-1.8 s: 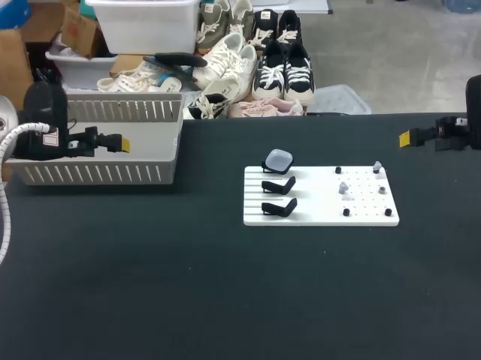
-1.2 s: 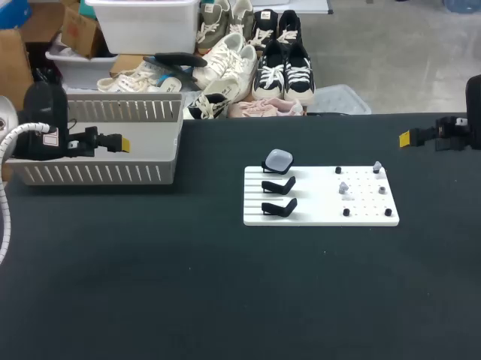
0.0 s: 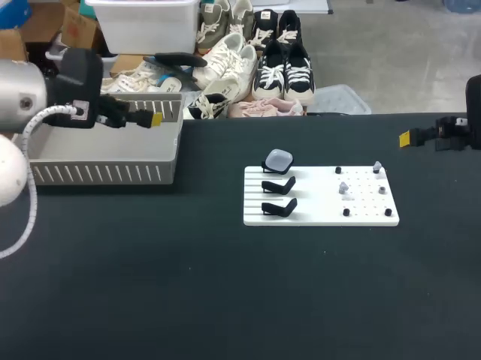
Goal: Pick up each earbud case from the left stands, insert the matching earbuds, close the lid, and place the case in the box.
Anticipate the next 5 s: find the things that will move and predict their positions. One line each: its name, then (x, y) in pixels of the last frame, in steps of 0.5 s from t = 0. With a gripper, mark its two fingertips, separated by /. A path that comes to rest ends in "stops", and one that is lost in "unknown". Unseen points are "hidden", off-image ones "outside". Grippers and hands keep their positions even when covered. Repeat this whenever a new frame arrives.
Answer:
robot's left gripper: (126, 110)/(156, 120) (173, 98)/(190, 122) (211, 112)/(215, 142) (239, 134)/(240, 164) (250, 138)/(250, 165) (258, 146)/(257, 169) (263, 148)/(263, 170) (269, 150)/(269, 169) (270, 149)/(270, 171) (272, 153)/(272, 169) (275, 156)/(275, 168)

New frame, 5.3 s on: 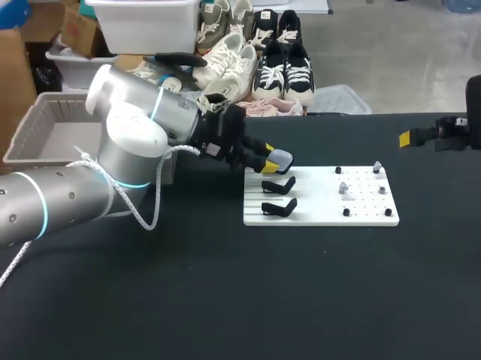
lavender earbud case: (279, 160) (276, 152) (272, 146) (267, 139) (265, 137) (272, 143) (281, 149) (283, 152) (286, 154) stops
robot's left gripper: (276, 156)/(276, 168) (274, 150)/(274, 158) (265, 129)/(264, 137) (265, 136)/(265, 145) (263, 137)/(264, 146) (270, 142)/(271, 151) (280, 148)/(280, 158) (282, 150)/(282, 160) (285, 152)/(285, 162) stops
robot's right gripper: (402, 142)/(435, 145) (402, 142)/(435, 145) (402, 142)/(435, 145) (402, 142)/(435, 145) (402, 142)/(435, 145) (402, 142)/(435, 145) (388, 144)/(420, 141) (354, 152)/(384, 141) (326, 165)/(356, 150) (315, 170)/(345, 153) (301, 168)/(332, 151)

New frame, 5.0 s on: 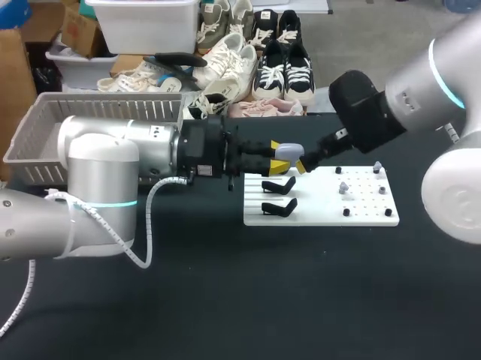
robot's right gripper: (301, 168)/(333, 151) (295, 164)/(328, 148) (296, 162)/(330, 147) (293, 151)/(328, 136) (320, 135)/(356, 117) (363, 152)/(403, 130) (364, 164)/(401, 144) (367, 172)/(392, 159) (372, 171)/(390, 162) (373, 171)/(389, 163) (374, 172)/(387, 165)

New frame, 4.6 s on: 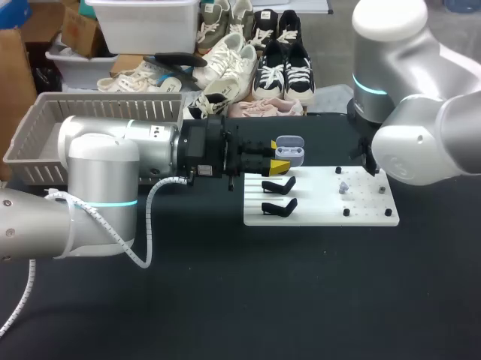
lavender earbud: (377, 166) hidden hidden hidden hidden hidden (366, 141) (343, 136) (329, 137) (326, 137) (321, 139)
robot's right gripper: (374, 171)/(389, 163) (375, 172)/(387, 165) (375, 171)/(385, 166) (376, 170)/(382, 166) (378, 170)/(383, 167) (377, 163)/(383, 160) (368, 148)/(374, 144) (336, 136)/(343, 132) (324, 140)/(331, 136) (322, 142)/(330, 140) (319, 143)/(327, 142)

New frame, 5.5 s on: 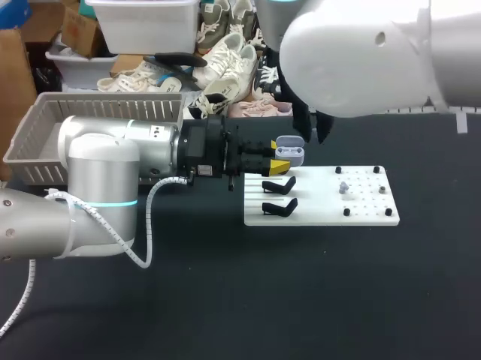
lavender earbud: (314, 136) (304, 133) (299, 136) (294, 140) (293, 144) (293, 147) (294, 149) stops
robot's right gripper: (314, 139)/(322, 140) (302, 135)/(310, 137) (297, 134)/(305, 136) (292, 140)/(300, 141) (290, 145)/(298, 146) (292, 147)/(299, 149) (293, 149)/(300, 151) (293, 151)/(300, 153) (287, 148)/(303, 152) (316, 130)/(341, 136) (338, 146)/(371, 153)

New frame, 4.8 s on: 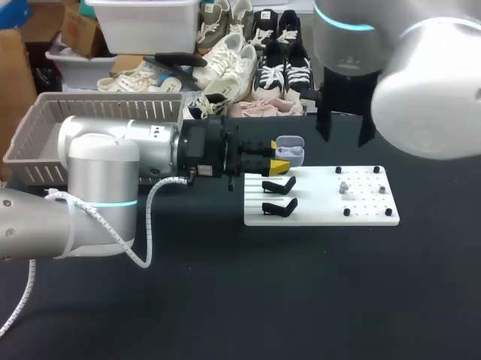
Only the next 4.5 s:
lavender earbud: (343, 187) (343, 187) (343, 187) (343, 187) (343, 187) (343, 187) (343, 187) (343, 187) (343, 187) (349, 178)
robot's right gripper: (331, 138)/(359, 142) (341, 152)/(377, 163) (345, 175)/(367, 182) (340, 184)/(361, 191) (338, 185)/(358, 192) (338, 184)/(355, 191) (339, 185)/(354, 191) (339, 186)/(351, 191) (342, 187)/(348, 189) (346, 179)/(352, 182)

